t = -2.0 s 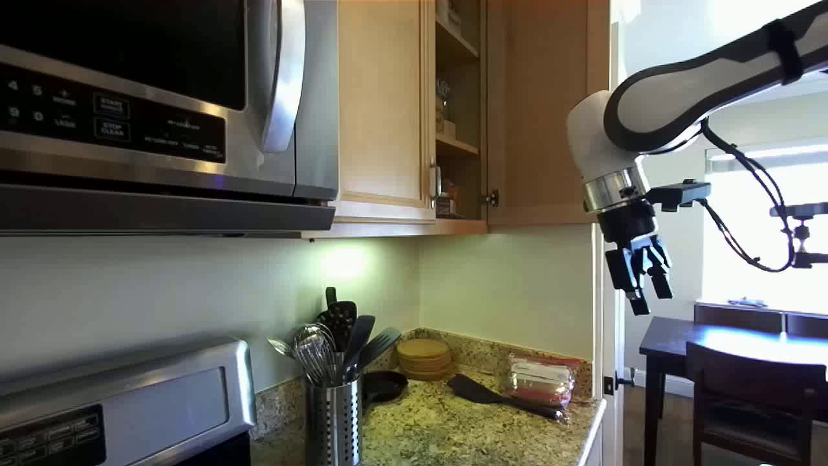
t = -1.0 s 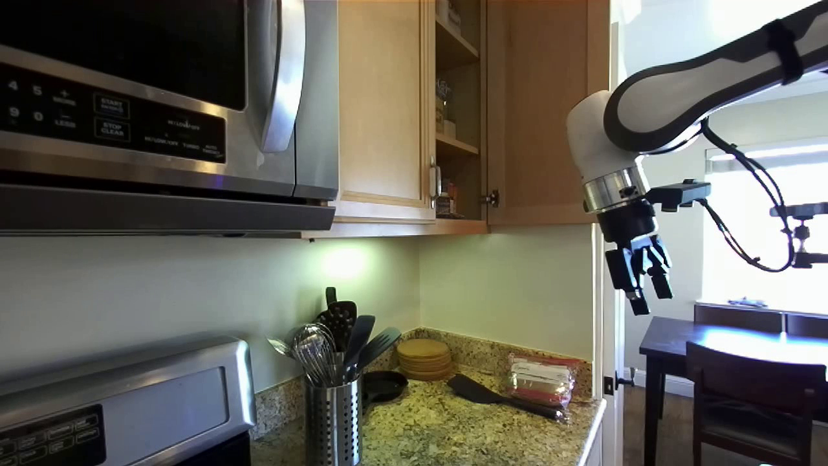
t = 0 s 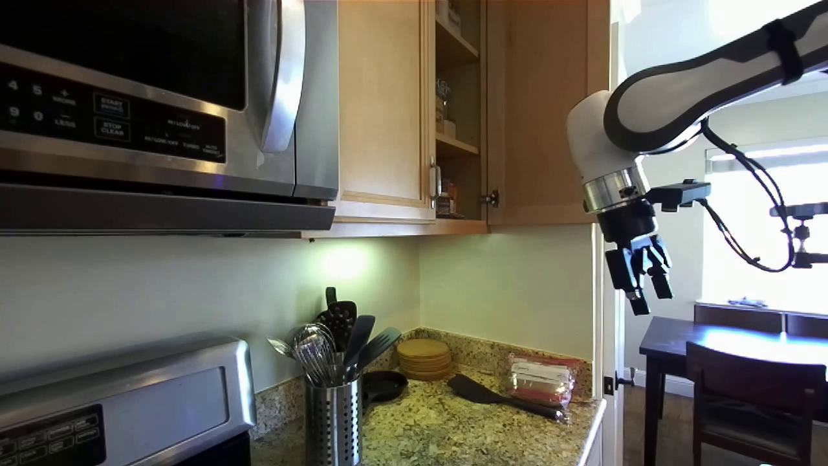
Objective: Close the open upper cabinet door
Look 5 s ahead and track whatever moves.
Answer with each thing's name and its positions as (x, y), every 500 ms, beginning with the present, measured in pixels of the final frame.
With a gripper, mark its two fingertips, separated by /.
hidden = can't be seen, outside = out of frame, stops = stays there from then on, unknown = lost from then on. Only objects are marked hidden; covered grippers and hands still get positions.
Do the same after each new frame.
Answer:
gripper: (663, 297)/(643, 312) (661, 297)/(640, 312) (633, 279)/(600, 290) (617, 249)/(578, 254) (614, 233)/(576, 239) (613, 232)/(575, 238) (618, 219)/(585, 225) (631, 203)/(600, 210) (629, 203)/(598, 210) (627, 199)/(598, 205) (616, 200)/(589, 203)

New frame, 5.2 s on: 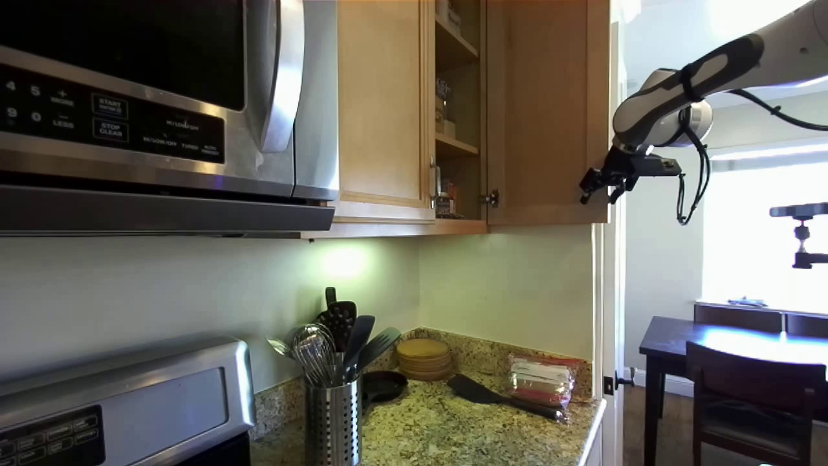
wooden cabinet door: (549, 111) (545, 111) (535, 111) (532, 111) (535, 111) (537, 111) (536, 111) (530, 111) (522, 111) (504, 111) (495, 111)
gripper: (609, 201)/(583, 203) (599, 196)/(577, 195) (580, 188)/(565, 183) (571, 192)/(564, 183) (608, 203)/(600, 199) (619, 207)/(607, 206) (590, 216)/(584, 216) (581, 218)/(579, 217) (561, 206)/(560, 206) (532, 196)/(531, 194) (546, 203)/(545, 201)

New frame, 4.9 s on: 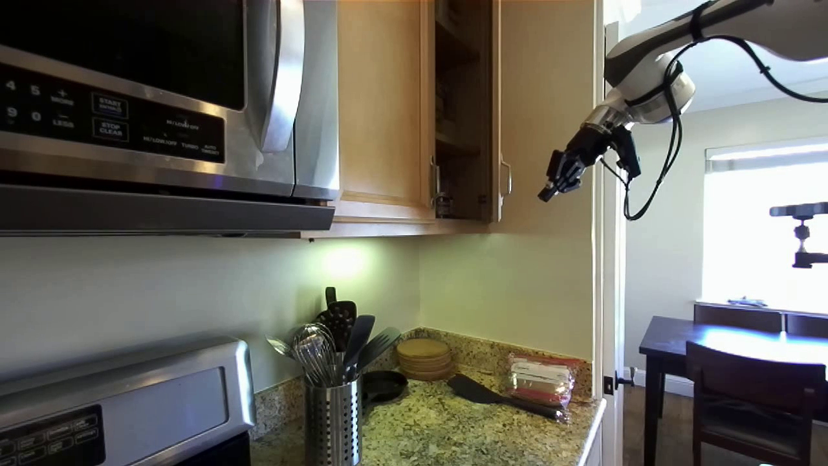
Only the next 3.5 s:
wooden cabinet door: (495, 111) (490, 111) (486, 111) (481, 111) (472, 111) (465, 111) stops
gripper: (543, 201)/(542, 200) (546, 203)/(545, 201) (522, 203)/(521, 202) (494, 202)/(493, 201) (465, 204)/(464, 204) (459, 206)/(458, 205) (507, 214)/(499, 213) (564, 218)/(553, 222)

